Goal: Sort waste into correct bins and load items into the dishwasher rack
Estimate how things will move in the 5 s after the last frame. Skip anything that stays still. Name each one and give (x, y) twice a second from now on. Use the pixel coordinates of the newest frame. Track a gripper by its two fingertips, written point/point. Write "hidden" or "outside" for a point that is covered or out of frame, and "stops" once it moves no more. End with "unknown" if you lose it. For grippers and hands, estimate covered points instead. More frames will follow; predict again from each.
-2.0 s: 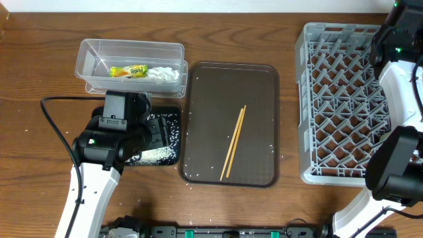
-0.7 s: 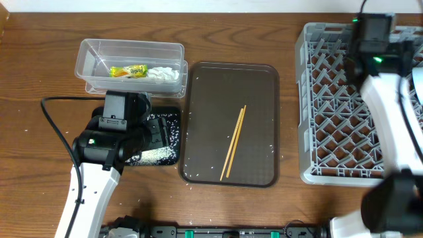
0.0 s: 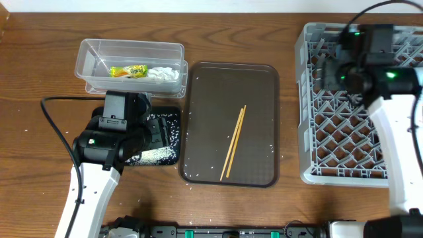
wooden chopstick: (236, 141) (236, 141) (236, 141) (236, 141) (241, 144) (250, 141) (273, 120) (320, 104) hidden hidden hidden
robot's right gripper: (310, 73)/(341, 73) (243, 114)/(260, 113) (235, 131)/(252, 130) (238, 136)/(255, 137) (239, 139)/(255, 139) (249, 138)/(249, 138) (275, 108)/(275, 108) (319, 97)/(319, 97) (307, 93)/(321, 93) (245, 107)/(259, 106) (232, 140)/(239, 140)

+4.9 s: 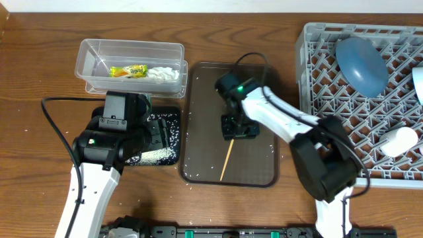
wooden chopstick: (231, 145) (251, 128) (303, 89) (319, 102) (315, 114) stops
robot's left gripper: (147, 135)/(169, 131) (147, 135)/(169, 131) (147, 135)/(169, 131) (147, 135)/(169, 131) (147, 127)/(170, 125) (143, 149)/(166, 147) (134, 154)/(159, 157) (133, 156)/(158, 160) stops
robot's right gripper: (229, 140)/(242, 140) (246, 132)/(246, 132) (304, 81)/(304, 81) (317, 96)/(320, 96) (322, 80)/(342, 82) (342, 95)/(368, 101) (331, 126)/(369, 132) (321, 153)/(357, 161) (323, 154)/(359, 160) (305, 133)/(344, 126) (298, 138)/(334, 132)

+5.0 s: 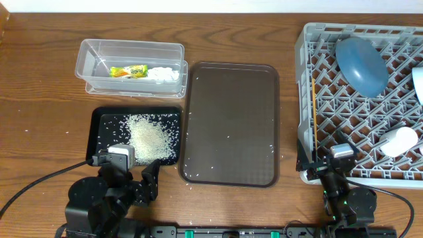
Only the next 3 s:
robot's left gripper: (133, 157)/(158, 161) (133, 157)/(158, 161) (132, 159)/(158, 163) (125, 145)/(150, 147) (125, 135)/(149, 135) stops

